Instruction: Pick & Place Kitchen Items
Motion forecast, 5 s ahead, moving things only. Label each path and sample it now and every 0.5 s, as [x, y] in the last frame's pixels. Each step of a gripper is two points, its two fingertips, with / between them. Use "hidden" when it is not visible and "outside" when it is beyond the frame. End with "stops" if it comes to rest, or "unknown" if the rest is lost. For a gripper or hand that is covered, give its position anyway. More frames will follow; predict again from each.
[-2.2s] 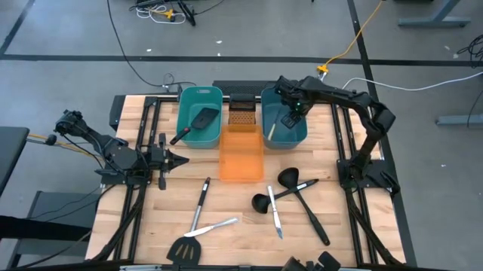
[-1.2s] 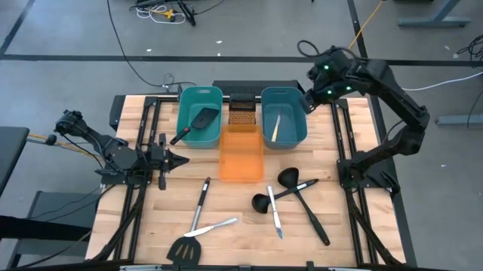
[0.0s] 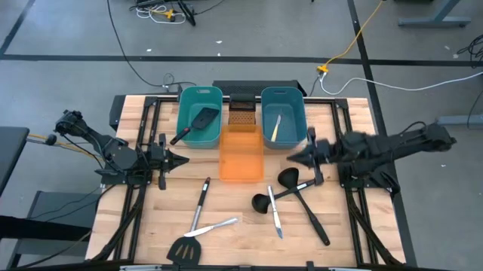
robot's left gripper: [189, 159]/[189, 160] [189, 160]/[189, 161] [200, 177]/[200, 178] [238, 183]/[238, 187] [278, 190]/[277, 202] [287, 191]/[287, 202] [285, 193]/[285, 203] [283, 196]/[283, 206] [285, 193]/[285, 203] [285, 183]/[285, 193] [282, 186]/[282, 194]
robot's right gripper: [288, 160]/[288, 160] [296, 173]/[296, 173] [297, 180]/[297, 179] [299, 175]/[299, 175] [301, 171]/[301, 170] stops

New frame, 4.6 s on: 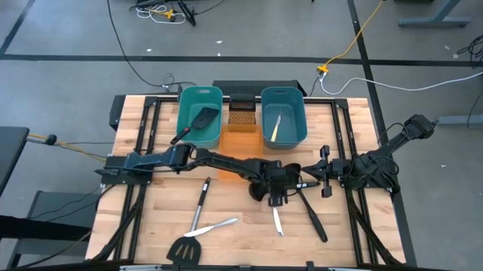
black ladle with white label: [281, 188] [280, 188] [280, 188] [274, 187] [262, 180] [237, 153] [208, 131] [189, 117] [204, 128] [218, 139] [236, 144]
silver table knife: [275, 210] [275, 213] [275, 215] [278, 221] [281, 227] stops
robot's left gripper: [283, 184]/[284, 194] [282, 186]/[282, 192] [280, 185]/[280, 188] [276, 183]/[276, 187] [269, 176]/[268, 180] [244, 147]/[244, 151] [202, 116]/[202, 122] [190, 117]/[190, 121] [193, 133]/[193, 137] [225, 136]/[226, 140] [245, 137]/[247, 140]

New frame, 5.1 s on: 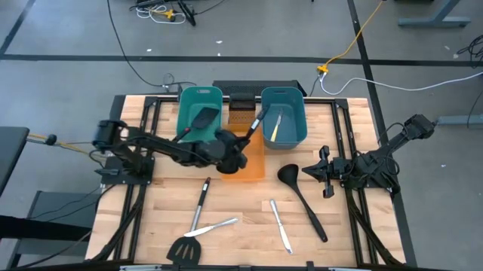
robot's left gripper: [248, 138]/[250, 140] [251, 138]/[254, 140] [248, 137]/[250, 139] [249, 138]/[251, 140] [248, 142]/[250, 144] [248, 137]/[255, 145] [220, 141]/[221, 143] [180, 150]/[180, 150] [178, 148]/[178, 148] [174, 148]/[174, 148] [184, 153]/[184, 153]

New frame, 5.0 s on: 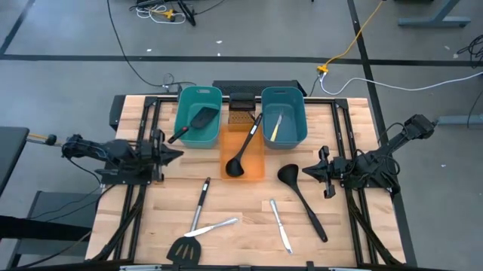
robot's left gripper: [184, 153]/[184, 153] [185, 155]/[185, 155] [184, 154]/[184, 154] [184, 152]/[184, 153] [184, 152]/[184, 153] [184, 153]/[184, 153] [185, 153]/[185, 153] [185, 153]/[185, 153] [185, 160]/[185, 161] [196, 168]/[196, 169] [206, 176]/[202, 181]
robot's right gripper: [302, 170]/[302, 170] [302, 171]/[302, 170] [296, 163]/[296, 162] [263, 164]/[265, 158] [228, 178]/[227, 167] [223, 174]/[222, 171] [242, 167]/[242, 167] [249, 174]/[249, 174] [256, 182]/[256, 181] [273, 173]/[273, 173] [283, 176]/[283, 175]

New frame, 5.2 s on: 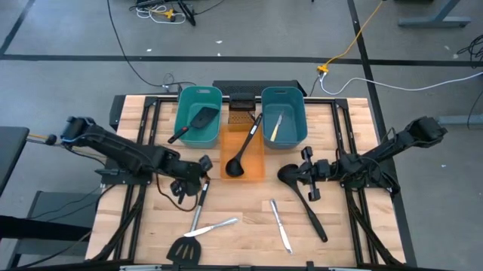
silver table knife: [211, 227] [211, 227] [211, 227] [212, 227] [214, 227] [212, 235] [217, 238] [219, 239] [220, 239] [226, 232] [231, 226]
black slotted turner with steel shaft: [192, 228] [192, 228] [192, 228] [194, 228] [195, 229] [193, 238] [197, 242] [198, 242] [198, 242] [200, 237] [203, 233]
robot's left gripper: [209, 179]/[202, 185] [209, 188]/[199, 191] [208, 192]/[198, 193] [204, 193]/[198, 193] [201, 193]/[197, 194] [192, 204]/[188, 204] [191, 210]/[187, 212] [188, 210]/[184, 212] [187, 211]/[183, 213] [187, 205]/[183, 207] [192, 200]/[189, 202]

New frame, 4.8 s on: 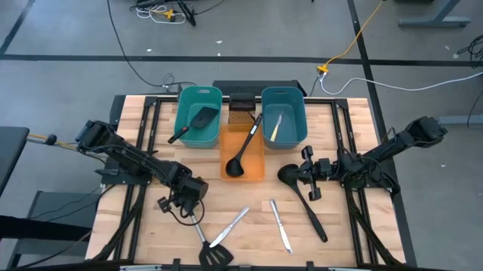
silver table knife: [229, 227] [232, 224] [235, 222] [235, 222] [236, 221] [237, 221] [239, 216] [240, 213] stops
robot's right gripper: [287, 174]/[287, 173] [272, 189]/[271, 187] [252, 213]/[248, 202] [245, 220]/[240, 210] [244, 219]/[239, 210] [242, 216]/[241, 214] [246, 208]/[246, 206] [248, 211]/[247, 208] [249, 210]/[248, 205] [251, 197]/[250, 197] [278, 178]/[278, 178]

